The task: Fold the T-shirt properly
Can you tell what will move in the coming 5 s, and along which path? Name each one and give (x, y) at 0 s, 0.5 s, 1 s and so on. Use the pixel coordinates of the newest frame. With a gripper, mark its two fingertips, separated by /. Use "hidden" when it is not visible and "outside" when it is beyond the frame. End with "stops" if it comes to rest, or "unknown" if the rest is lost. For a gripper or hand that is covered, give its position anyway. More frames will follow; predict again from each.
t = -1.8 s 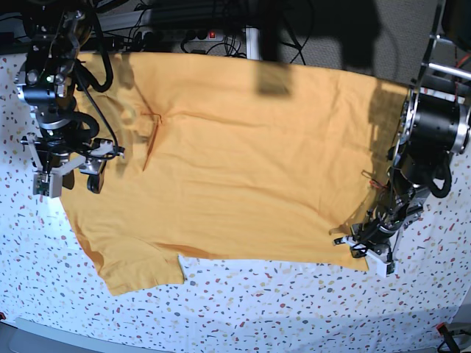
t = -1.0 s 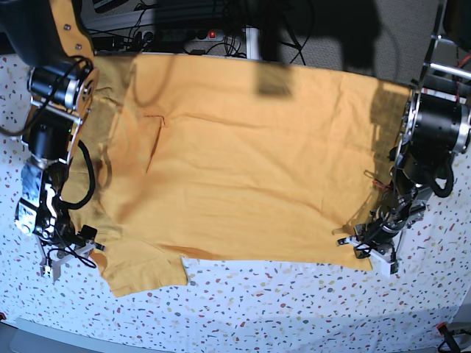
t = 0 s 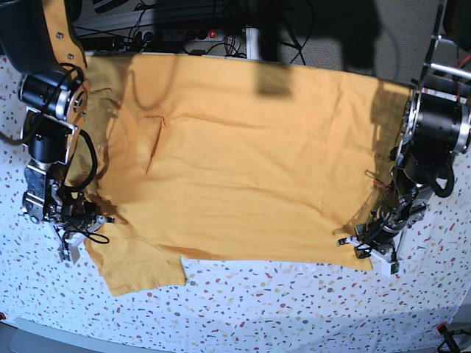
orange T-shirt: (225, 162) (226, 163) (226, 162) (224, 154) (223, 147) (222, 140) (220, 135) stops
robot's left gripper: (359, 254)/(358, 255) (364, 252)/(363, 252) (361, 239)/(360, 239) (381, 232)/(380, 232) (375, 214)/(374, 213) (382, 202)/(381, 201) (385, 188)/(378, 184) (386, 194)/(375, 188) (360, 195)/(348, 190) (357, 192)/(345, 187) (369, 192)/(356, 186)
robot's right gripper: (100, 234)/(100, 234) (100, 248)/(99, 248) (91, 228)/(91, 228) (88, 212)/(88, 212) (91, 193)/(91, 193) (76, 193)/(76, 194) (85, 168)/(68, 175) (91, 220)/(72, 226) (87, 264)/(72, 261) (100, 226)/(92, 224) (96, 224)/(96, 224)

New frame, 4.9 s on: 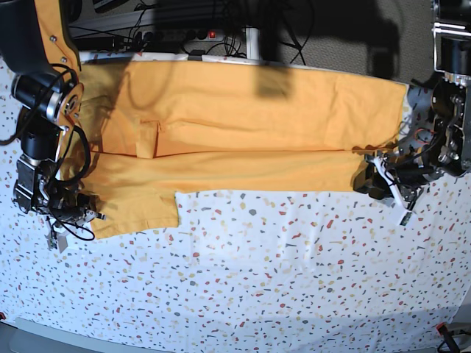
robot's left gripper: (368, 192)/(355, 186) (398, 208)/(384, 202) (394, 186)/(380, 180) (388, 188)/(385, 187) (390, 191)/(374, 186) (393, 187)/(378, 182) (386, 184)/(386, 184) (386, 181)/(385, 181) (376, 184)/(376, 184) (368, 161)/(367, 161) (378, 149)/(378, 149)
robot's right gripper: (96, 224)/(96, 224) (96, 224)/(96, 224) (97, 225)/(97, 225) (97, 225)/(97, 225) (98, 225)/(97, 225) (100, 227)/(100, 227) (97, 230)/(97, 230) (89, 212)/(89, 212) (84, 208)/(83, 208) (97, 161)/(97, 162) (95, 103)/(94, 104)

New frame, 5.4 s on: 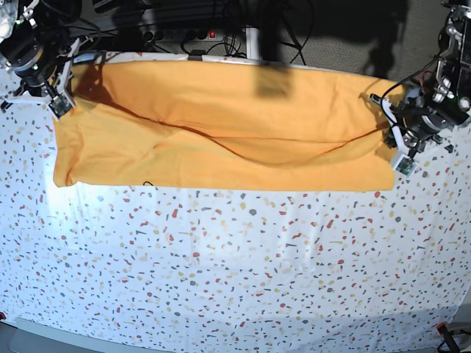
orange T-shirt: (224, 126) (223, 126) (222, 125) (222, 125) (222, 125) (222, 125) (226, 144) (233, 167) (236, 171) (240, 169) (244, 168)
robot's left gripper: (387, 141)/(386, 141) (391, 137)/(391, 137) (399, 138)/(388, 131) (407, 151)/(384, 139) (372, 171)/(346, 161) (356, 144)/(333, 136) (362, 171)/(341, 166) (361, 184)/(339, 181) (369, 207)/(346, 202) (402, 175)/(380, 169) (430, 178)/(407, 171)
robot's right gripper: (76, 100)/(75, 100) (62, 106)/(61, 106) (67, 102)/(56, 110) (82, 126)/(64, 138) (103, 150)/(86, 156) (134, 143)/(120, 148) (121, 175)/(106, 179) (121, 214)/(107, 215) (114, 241)/(99, 243) (111, 266)/(95, 269) (112, 265)/(95, 268)

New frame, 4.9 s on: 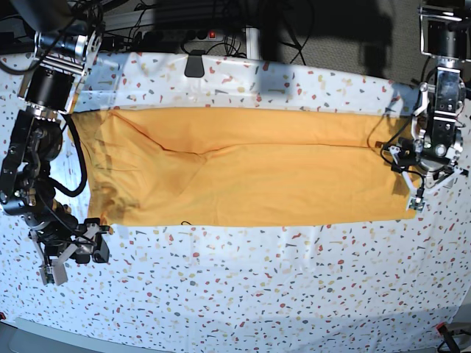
orange T-shirt: (244, 168) (244, 167) (245, 167) (245, 167) (245, 167) (245, 167) (246, 167) (244, 168) (236, 168) (230, 169) (214, 170)
robot's left gripper: (427, 176)/(405, 169) (442, 165)/(420, 157) (467, 182)/(444, 180) (423, 202)/(400, 198) (412, 179)/(394, 179) (421, 174)/(406, 178) (411, 170)/(397, 173) (402, 186)/(401, 186) (356, 209)/(355, 208) (287, 210)/(286, 209) (244, 200)/(243, 200)
robot's right gripper: (112, 265)/(95, 268) (112, 265)/(95, 268) (112, 265)/(95, 268) (117, 255)/(101, 259) (131, 195)/(115, 203) (152, 151)/(134, 162) (154, 152)/(136, 163) stops

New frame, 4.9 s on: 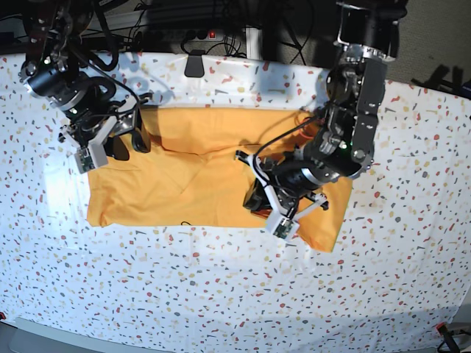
orange T-shirt: (216, 171) (209, 170) (205, 169) stops
robot's left gripper: (248, 202)/(247, 201) (227, 197)/(226, 196) (215, 191)/(214, 191) (195, 184)/(174, 167) (311, 258)/(285, 246) (338, 201)/(313, 195) (281, 191)/(255, 183) (225, 155)/(202, 139) (238, 159)/(216, 142) (246, 173)/(224, 155) (246, 173)/(224, 155)
robot's right gripper: (156, 153)/(138, 164) (155, 159)/(137, 170) (156, 162)/(138, 173) (156, 163)/(138, 173) (156, 163)/(138, 173) (156, 163)/(138, 173) (156, 163)/(138, 173) (156, 173)/(137, 183) (109, 212)/(90, 219) (77, 220)/(47, 224) (79, 186)/(60, 183)

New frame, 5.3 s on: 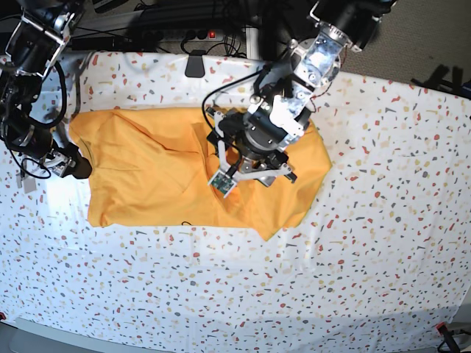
orange T-shirt: (202, 168) (202, 168) (205, 171) (209, 180) (211, 191) (222, 196) (236, 190) (250, 185) (267, 178) (274, 174) (274, 172)
robot's left gripper: (246, 173)/(224, 155) (247, 175)/(225, 157) (265, 191)/(244, 172) (269, 199)/(246, 181) (306, 210)/(281, 194) (337, 188)/(312, 174) (338, 184)/(314, 170) (350, 177)/(326, 163) (368, 184)/(344, 172) (382, 196)/(358, 184) (371, 219)/(346, 209)
robot's right gripper: (88, 178)/(72, 172) (102, 182)/(89, 174) (125, 178)/(119, 176) (122, 219)/(121, 219) (116, 255)/(115, 255) (190, 274)/(189, 274) (258, 257)/(257, 258) (279, 210)/(277, 210) (321, 214)/(313, 217) (319, 211)/(309, 216) (248, 280)/(235, 285)

